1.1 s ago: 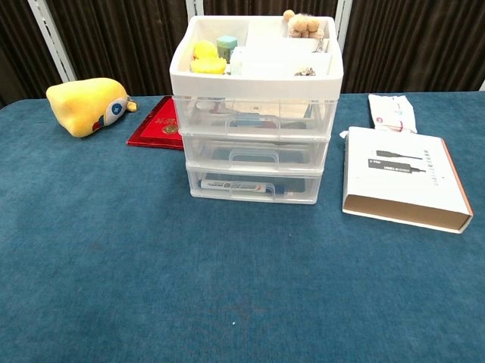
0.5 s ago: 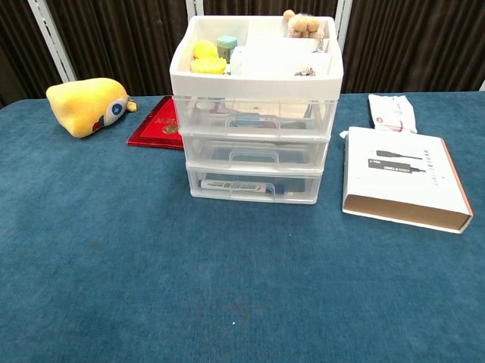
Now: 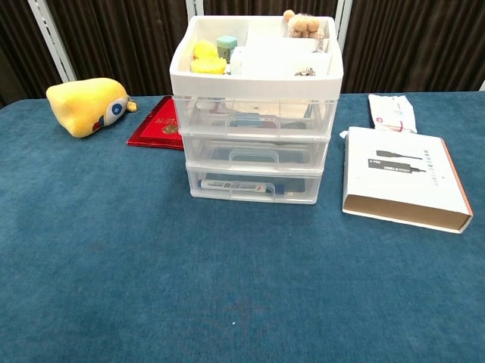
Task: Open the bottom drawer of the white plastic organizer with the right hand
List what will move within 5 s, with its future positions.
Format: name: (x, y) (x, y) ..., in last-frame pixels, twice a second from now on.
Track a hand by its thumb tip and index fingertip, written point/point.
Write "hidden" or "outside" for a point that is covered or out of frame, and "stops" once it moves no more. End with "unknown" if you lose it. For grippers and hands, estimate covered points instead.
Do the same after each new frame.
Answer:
clear plastic drawer: (255, 175) (255, 175) (255, 175) (255, 175) (255, 175) (255, 175) (255, 175) (252, 174) (247, 177) (246, 185) (246, 186)
white marker with blue cap: (241, 186) (241, 186) (241, 186) (241, 186) (241, 186) (241, 186) (241, 185) (238, 184) (232, 188) (231, 197) (231, 198)
right robot hand: outside (393, 194)/(435, 241) (310, 212)/(326, 244) (269, 206)/(272, 227) (254, 198)/(251, 212) (251, 197)/(241, 204) (251, 195)/(235, 196) (249, 190)/(232, 188) (240, 197)/(225, 198) (231, 214)/(226, 223) (233, 194)/(235, 210)

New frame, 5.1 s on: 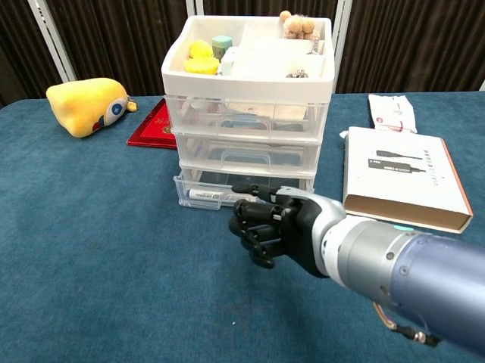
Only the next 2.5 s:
clear plastic drawer: (246, 186) (246, 186) (246, 186) (246, 186) (236, 209) (231, 222)
white marker with blue cap: (231, 198) (233, 192) (236, 181) (236, 181) (226, 199) (223, 226)
right robot hand: (233, 188)/(237, 206) (253, 195)/(271, 204) (247, 178)/(257, 194) (256, 185)/(271, 199) (246, 224)/(269, 219) (256, 217)/(252, 268)

